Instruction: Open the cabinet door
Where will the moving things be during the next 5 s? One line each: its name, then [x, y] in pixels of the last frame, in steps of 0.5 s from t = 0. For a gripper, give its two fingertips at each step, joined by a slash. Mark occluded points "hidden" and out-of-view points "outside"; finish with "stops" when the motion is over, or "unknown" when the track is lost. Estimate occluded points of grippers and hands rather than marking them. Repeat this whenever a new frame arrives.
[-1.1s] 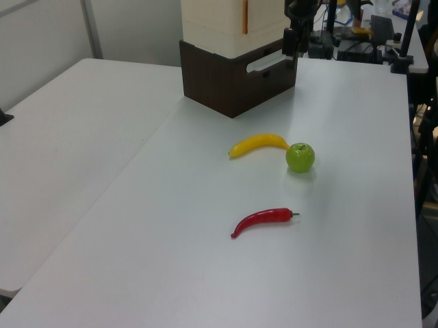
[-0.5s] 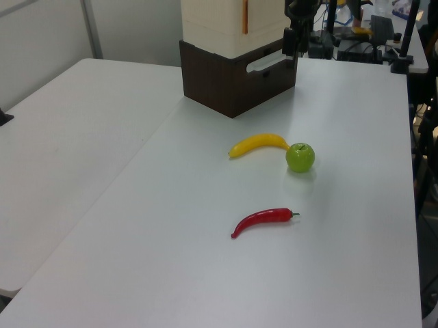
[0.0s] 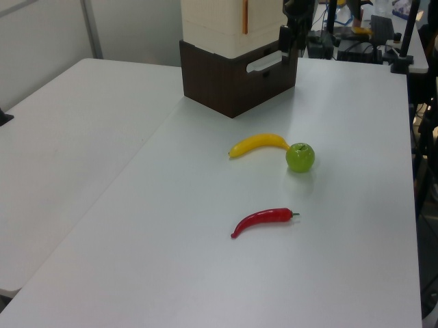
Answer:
gripper: [300, 50]/[286, 64] [292, 35]/[274, 45] [277, 15]/[258, 21] [261, 10]/[243, 16] [253, 14]/[243, 19] [249, 16]/[244, 19] [247, 17]/[244, 19] [252, 19]/[249, 21] [263, 21]/[255, 25] outside/[257, 7] outside

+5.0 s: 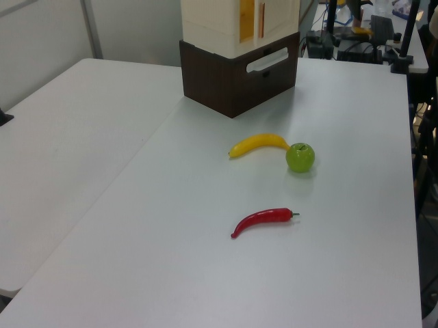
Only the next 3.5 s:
cream cabinet door with orange handle: [276, 15] [278, 15] [281, 16] [301, 16] [318, 16] [327, 13] [331, 12] [332, 12]
gripper: outside outside outside outside/[265, 9] [289, 12]/[273, 24] [286, 49]/[274, 64] [296, 63]/[287, 79] [303, 63]/[292, 75]

